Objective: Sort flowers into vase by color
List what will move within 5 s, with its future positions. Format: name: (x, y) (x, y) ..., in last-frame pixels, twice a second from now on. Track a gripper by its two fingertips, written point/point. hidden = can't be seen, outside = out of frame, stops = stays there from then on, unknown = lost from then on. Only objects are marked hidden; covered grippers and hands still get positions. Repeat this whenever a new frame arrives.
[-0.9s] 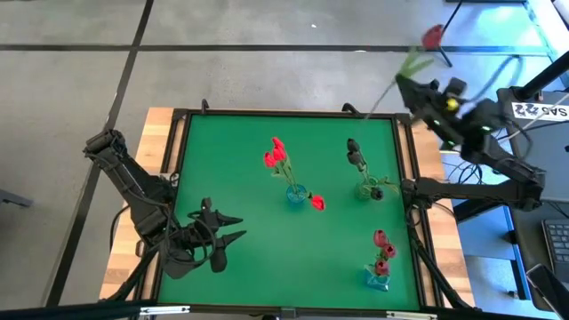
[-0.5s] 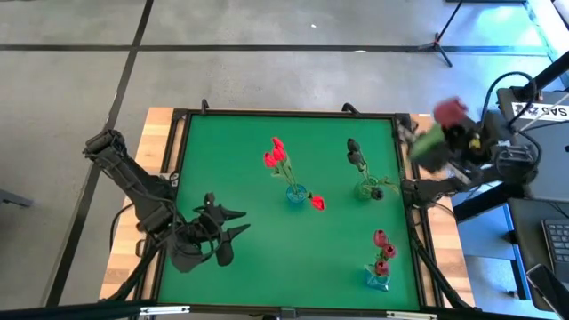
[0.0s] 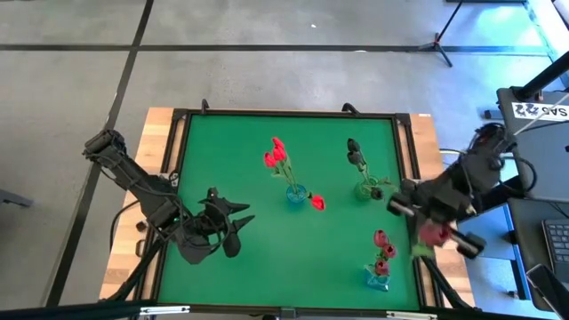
dark red tulip with green stem: (429, 240) (423, 283) (401, 282) (389, 281) (386, 291) (374, 286) (365, 291) (366, 296) stops
robot's left gripper: (250, 206)/(254, 216) (250, 206)/(254, 215) (251, 205)/(255, 214) (251, 204)/(255, 213) (251, 204)/(255, 213) (251, 204)/(256, 213) (253, 209)/(257, 218) (256, 212)/(259, 222) (256, 213)/(259, 222) (255, 213)/(257, 219) (263, 184)/(263, 185)
robot's right gripper: (413, 254)/(411, 253) (416, 293)/(416, 292) (392, 276)/(392, 275) (383, 274)/(383, 274) (380, 279)/(380, 278) (382, 286)/(380, 278) (401, 287)/(394, 272) (380, 238)/(375, 223) (342, 139)/(342, 136) (379, 89)/(379, 89) (406, 114)/(406, 114)

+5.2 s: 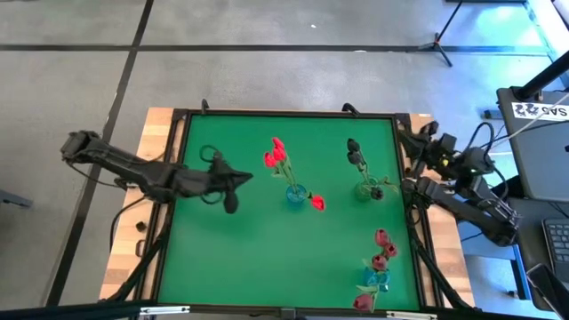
robot's left gripper: (253, 176)/(253, 177) (230, 174)/(230, 174) (226, 184)/(226, 184) (225, 191)/(225, 191) (228, 190)/(228, 190) (229, 181)/(229, 181) stops
robot's right gripper: (400, 129)/(400, 129) (392, 123)/(392, 123) (385, 129)/(385, 129) (377, 135)/(377, 135) (367, 144)/(367, 144) stops

